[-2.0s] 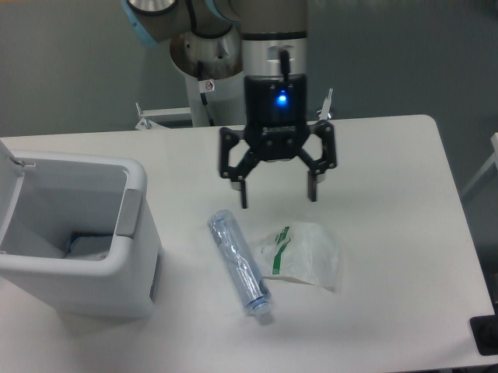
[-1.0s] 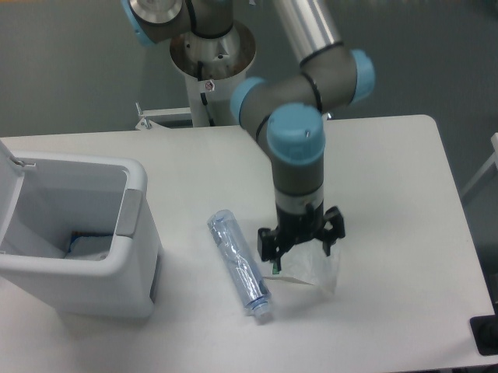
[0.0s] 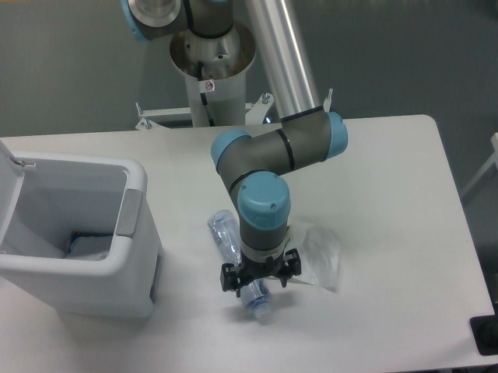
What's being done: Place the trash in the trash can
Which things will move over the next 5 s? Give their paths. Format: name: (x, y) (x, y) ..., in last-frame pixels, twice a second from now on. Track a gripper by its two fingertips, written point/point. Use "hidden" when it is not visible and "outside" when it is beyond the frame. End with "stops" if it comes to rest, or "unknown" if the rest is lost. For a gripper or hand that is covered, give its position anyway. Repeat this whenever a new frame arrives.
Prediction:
clear plastic bottle: (240, 264) (240, 264) (241, 264) (246, 263) (265, 266) (271, 254) (207, 227) (131, 232) (67, 236) (91, 233) (100, 231)
gripper: (281, 284)/(239, 293) (276, 286)/(235, 295) (271, 288)/(239, 296) (269, 289)/(241, 296) (286, 289)/(255, 297) (322, 266)/(278, 274) (216, 207)/(159, 203) (91, 194)/(31, 181) (61, 209)/outside (165, 221)/(98, 214) (328, 221)/(278, 235)

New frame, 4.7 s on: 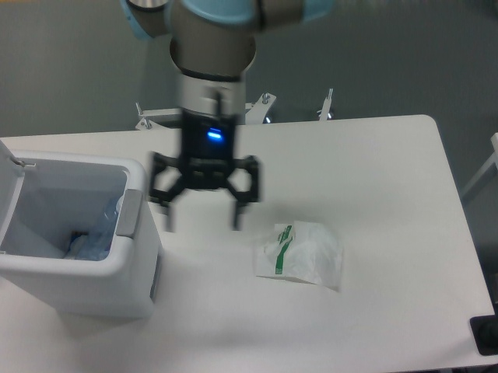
white plastic bag with green stripe: (301, 254) (301, 254) (301, 254) (301, 254) (301, 254) (298, 254) (299, 253) (312, 246) (295, 235) (182, 204) (92, 183)
gripper: (241, 225)/(181, 227) (339, 226)/(291, 237) (370, 234)/(326, 242) (370, 253)/(327, 256) (352, 264)/(311, 263) (341, 265)/(310, 265) (324, 263)/(324, 263) (356, 242)/(356, 242) (330, 224)/(330, 224) (221, 160)/(221, 160) (95, 166)/(95, 166)

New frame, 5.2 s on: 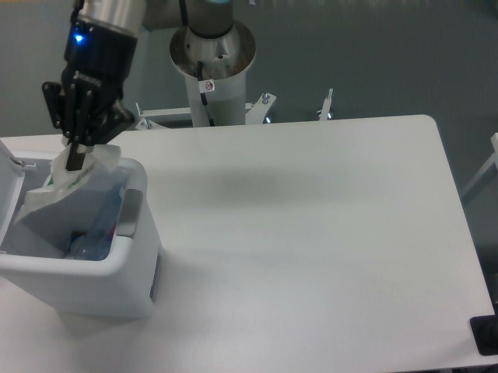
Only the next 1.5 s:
white plastic bag with green stripe: (68, 177) (75, 207) (78, 231) (72, 234)
gripper: (68, 167)/(68, 167) (59, 201)/(59, 201) (77, 220)/(35, 190) (244, 193)/(181, 184)

